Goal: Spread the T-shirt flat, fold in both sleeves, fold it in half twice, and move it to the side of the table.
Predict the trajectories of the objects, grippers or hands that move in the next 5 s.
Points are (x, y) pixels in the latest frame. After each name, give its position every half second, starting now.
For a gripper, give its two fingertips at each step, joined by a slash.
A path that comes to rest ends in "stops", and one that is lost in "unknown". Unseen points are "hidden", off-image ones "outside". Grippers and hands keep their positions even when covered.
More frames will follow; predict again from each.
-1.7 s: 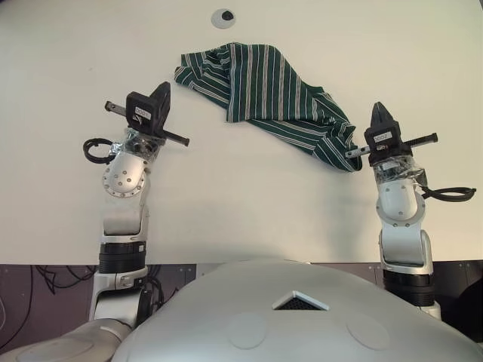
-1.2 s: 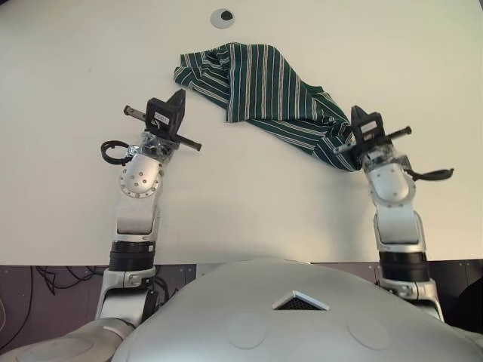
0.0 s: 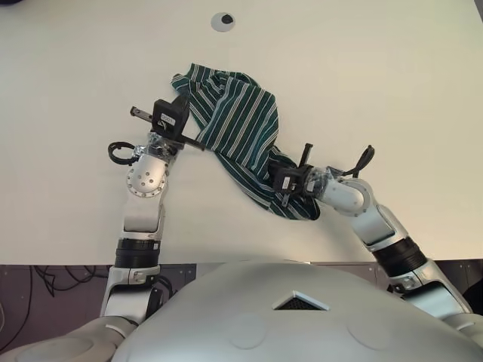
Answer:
green striped T-shirt: (241, 140) (253, 135) (264, 131) (275, 120) (286, 104) (297, 93) (304, 111) (299, 130) (292, 139) (284, 149) (280, 167)
left gripper: (185, 93)/(188, 94) (186, 93)/(189, 95) (187, 93)/(190, 95) (194, 89)/(197, 91) (204, 82)/(207, 83) (212, 70)/(215, 72) (223, 47)/(225, 49) (262, 46)/(264, 50) (281, 80)/(283, 84) (264, 135)/(264, 140) (248, 169)/(248, 174)
right gripper: (269, 170)/(270, 166) (291, 156)/(300, 151) (314, 142)/(330, 136) (329, 112)/(344, 107) (338, 73)/(347, 68) (347, 42)/(352, 38) (342, 69)/(346, 64) (316, 141)/(318, 135) (311, 172)/(313, 168) (336, 140)/(339, 135) (349, 122)/(352, 116)

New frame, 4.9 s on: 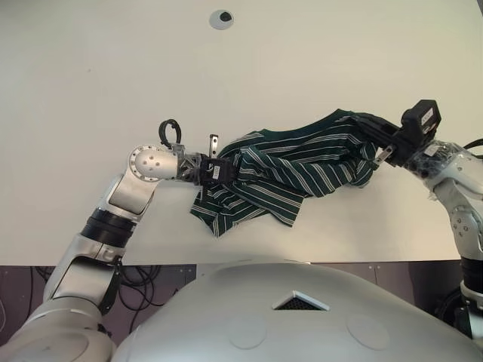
green striped T-shirt: (281, 166) (279, 170) (277, 175) (275, 179) (292, 133) (300, 97) (291, 61) (282, 22) (280, 14) (271, 11) (278, 14)
left gripper: (248, 170)/(248, 175) (249, 162)/(248, 171) (251, 154)/(249, 167) (253, 146)/(249, 164) (247, 89)/(246, 100) (242, 41)/(244, 48) (241, 20)/(244, 26) outside outside outside outside
right gripper: (350, 121)/(353, 115) (345, 127)/(348, 121) (339, 133)/(342, 127) (334, 139)/(337, 134) (353, 95)/(357, 90) (370, 49)/(376, 42) (378, 18)/(384, 11) outside outside outside outside

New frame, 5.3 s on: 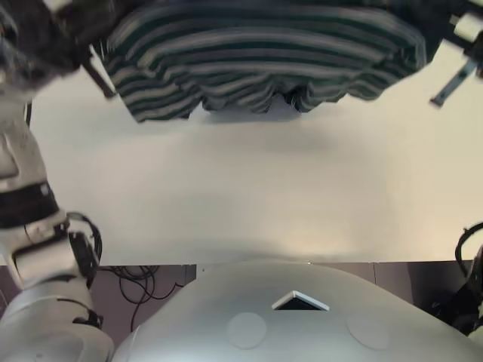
green striped T-shirt: (268, 57) (260, 152) (260, 163) (262, 162) (262, 159) (261, 154) (267, 150) stops
left gripper: (157, 0)/(160, 0) (199, 203)/(198, 211) (196, 199)/(195, 221) (224, 122)/(223, 133) (233, 76)/(233, 81) (209, 76)/(209, 80) (201, 61)/(201, 66) (174, 103)/(176, 110) (138, 179)/(144, 188) (160, 175)/(163, 182) (174, 177)/(174, 180)
right gripper: (382, 0)/(386, 0) (335, 215)/(336, 208) (340, 225)/(343, 198) (312, 140)/(315, 127) (298, 88)/(300, 84) (311, 87)/(313, 83) (328, 83)/(330, 79) (353, 60)/(357, 57) (379, 35)/(383, 34) (368, 45)/(371, 44) (354, 50)/(358, 49)

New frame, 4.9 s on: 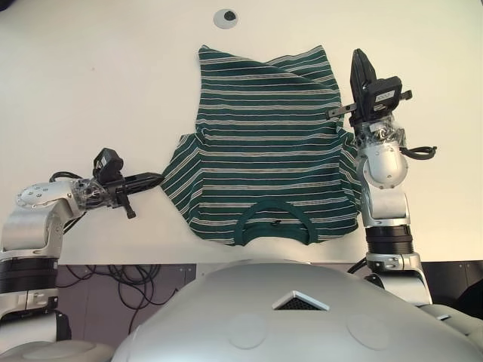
green striped T-shirt: (269, 149) (274, 149) (277, 149) (278, 149) (277, 149) (284, 149) (291, 151) (289, 151) stops
left gripper: (164, 176)/(165, 179) (213, 181)/(214, 184) (244, 182)/(244, 187) (255, 156)/(258, 166) (256, 136)/(262, 149) (256, 150)/(263, 161) (259, 169)/(262, 175) (262, 171)/(262, 174) (251, 161)/(256, 168) (227, 170)/(233, 185) (218, 196)/(218, 216)
right gripper: (355, 50)/(359, 49) (348, 51)/(352, 51) (356, 92)/(368, 89) (364, 151)/(385, 146) (371, 177)/(384, 172) (385, 177)/(391, 173) (392, 162)/(395, 159) (359, 175)/(364, 170) (346, 177)/(357, 165) (377, 167)/(391, 148) (388, 187)/(396, 170)

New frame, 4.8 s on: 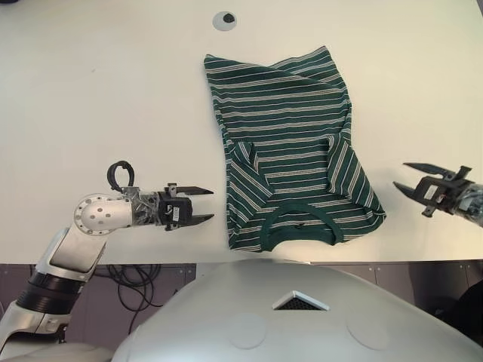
green striped T-shirt: (287, 152) (287, 152) (287, 152) (282, 158) (274, 156) (274, 135) (274, 123) (275, 110) (276, 109) (275, 111) (271, 133)
left gripper: (214, 192)/(214, 215) (225, 200)/(224, 218) (237, 209)/(234, 222) (230, 222)/(228, 229) (217, 201)/(216, 206) (220, 138)/(220, 145) (207, 101)/(207, 109) (194, 65)/(193, 73) (216, 77)/(215, 83) (231, 86)/(230, 91) (250, 91)/(249, 95)
right gripper: (393, 183)/(403, 164) (381, 195)/(386, 179) (369, 207)/(369, 194) (355, 228)/(351, 218) (347, 222)/(346, 211) (351, 166)/(354, 156) (352, 132)/(354, 123) (352, 97)/(354, 90) (330, 96)/(333, 91) (311, 105)/(314, 100) (293, 153)/(295, 148)

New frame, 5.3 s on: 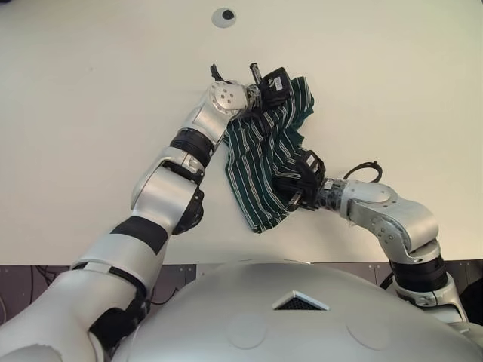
green striped T-shirt: (272, 149) (270, 151) (268, 152) (265, 149) (266, 145) (266, 145) (265, 148) (264, 151) (261, 149) (255, 142) (248, 135)
left gripper: (291, 96)/(290, 100) (262, 117)/(262, 122) (234, 138)/(234, 143) (221, 121)/(221, 126) (214, 114)/(219, 132) (212, 167)/(211, 187) (217, 188)/(215, 204) (224, 198)/(222, 208) (224, 188)/(224, 195) (216, 146)/(217, 154) (207, 104)/(211, 112)
right gripper: (272, 185)/(274, 179) (288, 181)/(289, 176) (303, 178)/(304, 173) (301, 199)/(303, 194) (326, 165)/(338, 152) (330, 192)/(336, 171) (324, 203)/(326, 187) (316, 207)/(317, 196) (306, 195)/(307, 187) (293, 160)/(296, 148) (279, 125)/(285, 110)

